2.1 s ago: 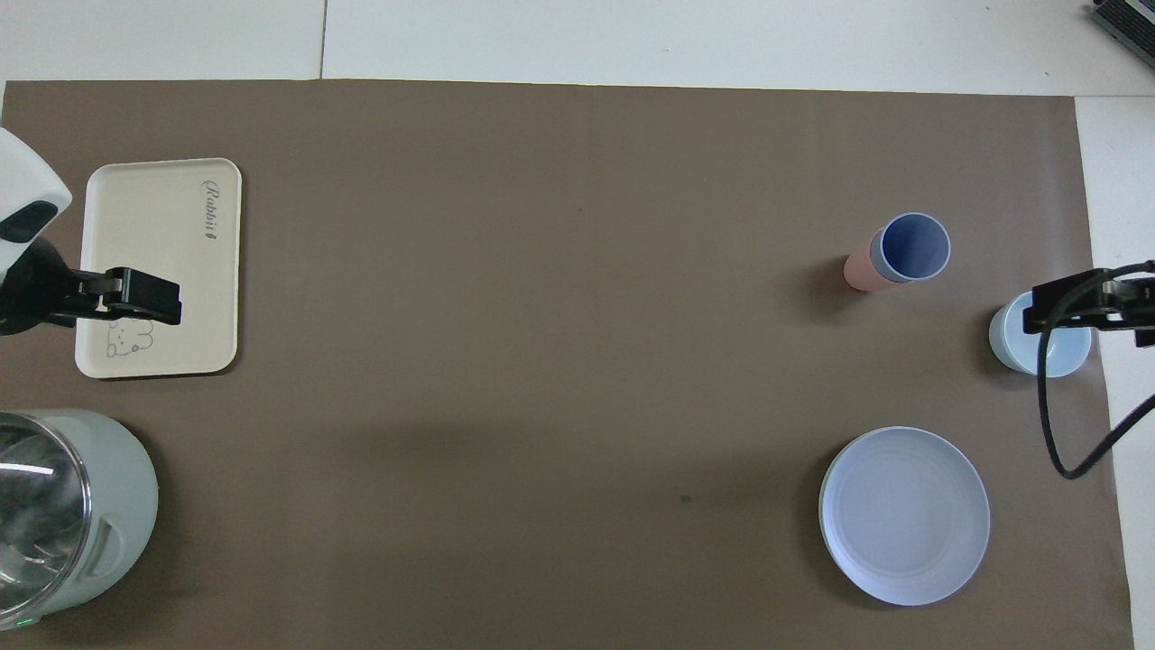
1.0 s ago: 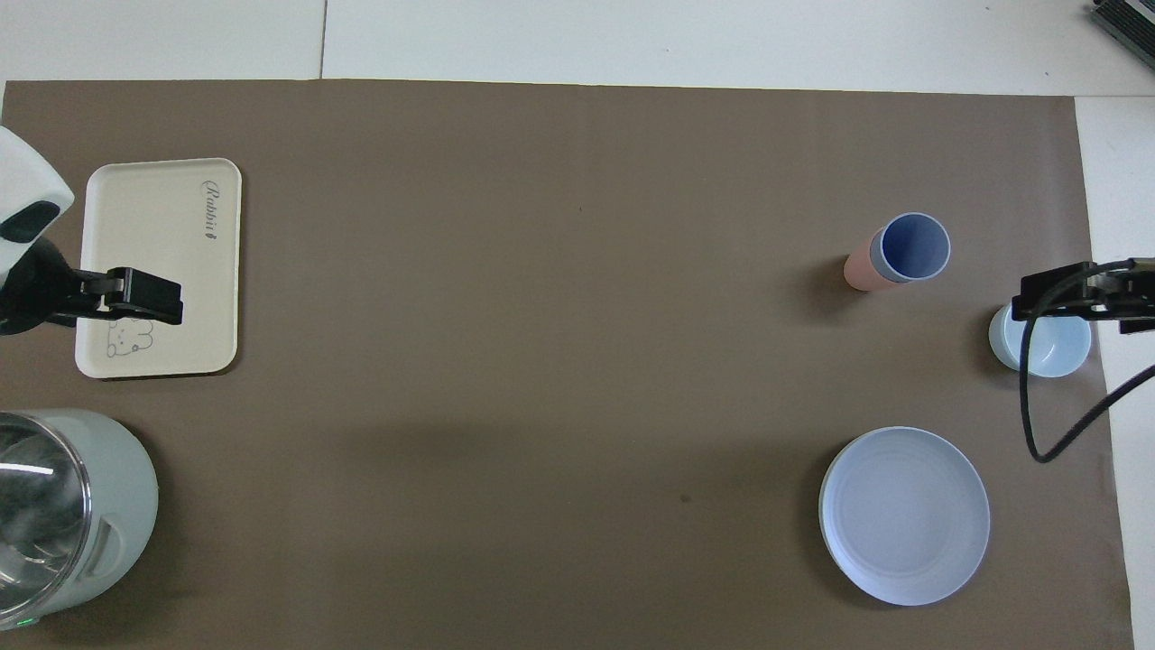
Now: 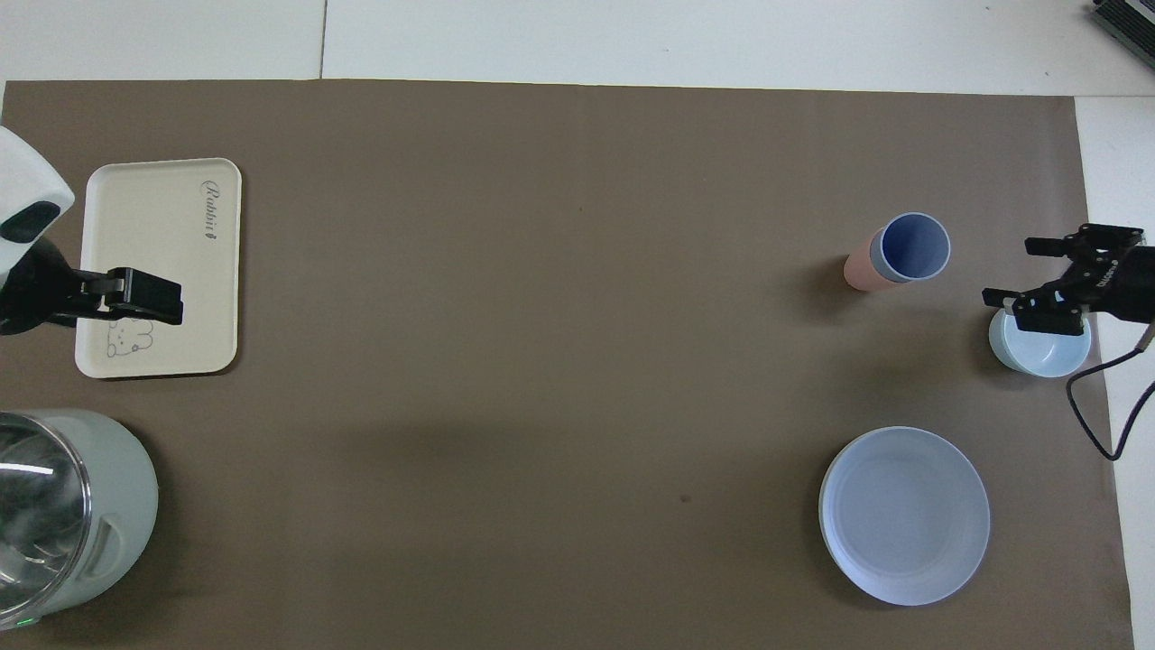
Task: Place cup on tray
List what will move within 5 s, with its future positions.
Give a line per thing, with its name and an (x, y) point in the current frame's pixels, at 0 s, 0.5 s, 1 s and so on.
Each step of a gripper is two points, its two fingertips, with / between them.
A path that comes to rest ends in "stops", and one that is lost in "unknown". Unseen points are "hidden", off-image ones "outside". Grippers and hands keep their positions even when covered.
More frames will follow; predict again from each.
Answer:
blue cup: (901, 253) (901, 253) (894, 249) (885, 243) (907, 225) (914, 215) (794, 258) (676, 301) (670, 299) (666, 297) (647, 283)
pink cup: (884, 258) (884, 258) (879, 255) (870, 250) (894, 239) (906, 235) (800, 275) (694, 312) stops
robot's left gripper: (173, 312)/(73, 316) (172, 313)/(73, 317) (168, 313)/(68, 317) (168, 313)/(68, 317) (171, 313)/(71, 317) (283, 278)/(208, 306) (476, 219)/(421, 273) (592, 252)/(537, 298) (647, 297)/(600, 330) (635, 312)/(626, 319) (609, 292)/(606, 295)
robot's right gripper: (987, 245)/(953, 291) (934, 244)/(907, 293) (903, 229)/(874, 279) (876, 233)/(851, 276) (875, 218)/(851, 262) (900, 216)/(872, 270) (767, 271)/(734, 330) (720, 297)/(684, 356) (709, 291)/(674, 349) stops

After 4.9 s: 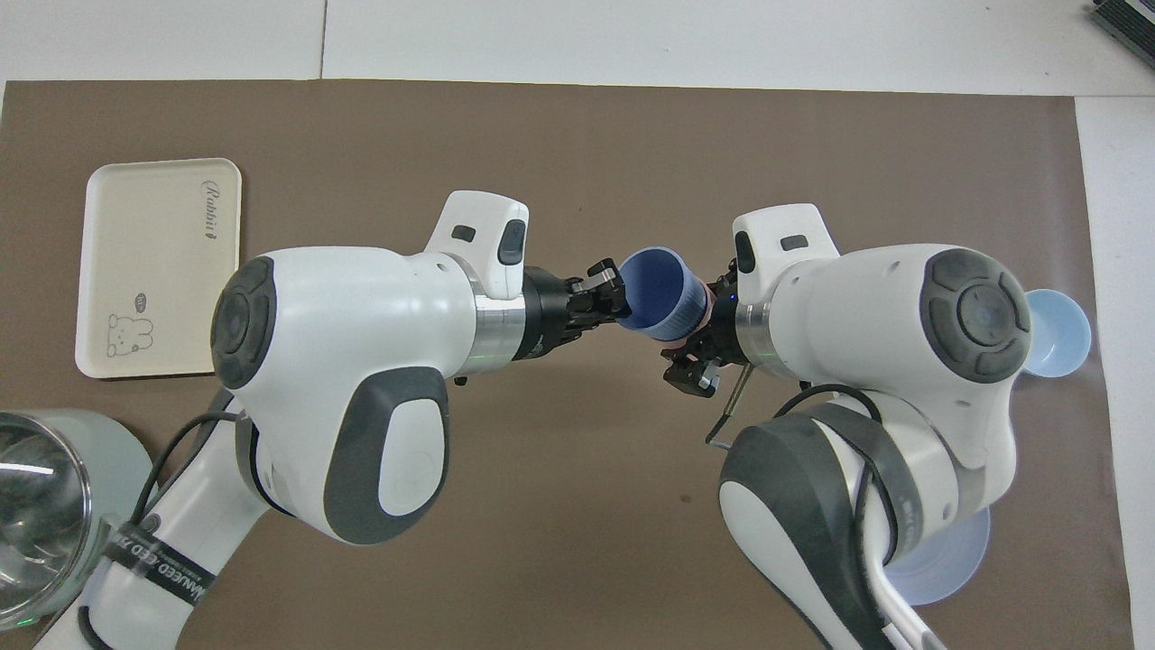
blue cup: (664, 296) (587, 237) (358, 189) (124, 241) (110, 250) stops
pink cup: (686, 309) (689, 305) (787, 248) (878, 208) (906, 230) (903, 254) (894, 253) (884, 256) stops
robot's left gripper: (624, 303)/(619, 307) (467, 221)/(464, 224) (202, 185)/(198, 187) (43, 241)/(40, 242) (63, 251)/(60, 251) (80, 251)/(77, 252) (80, 240)/(59, 244) (80, 219)/(19, 237) (49, 226)/outside (147, 273)/(51, 267) (159, 305)/(62, 306)
robot's right gripper: (706, 294)/(671, 352) (724, 279)/(688, 335) (850, 212)/(807, 259) (877, 185)/(840, 221) (913, 213)/(879, 252) (907, 236)/(878, 277) (895, 233)/(866, 273) (896, 230)/(862, 277) (903, 222)/(868, 271) (936, 218)/(899, 264) (976, 234)/(931, 278)

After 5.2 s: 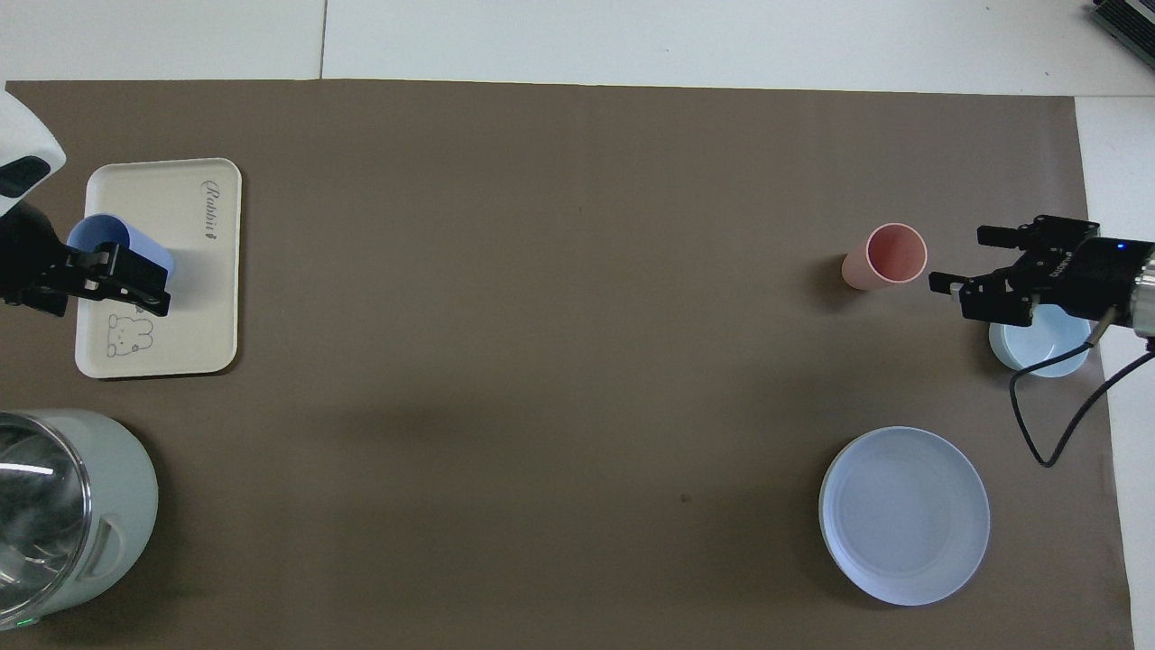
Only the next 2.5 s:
robot's left gripper: (159, 305)/(62, 309) (157, 236)/(59, 243) (196, 245)/(100, 249) (207, 250)/(112, 257) (188, 260)/(89, 266) (170, 260)/(66, 266)
robot's right gripper: (980, 237)/(928, 277) (1020, 257)/(941, 280) (1087, 310)/(994, 314) (1153, 336)/(1052, 334) outside/(1065, 327) outside/(1058, 328)

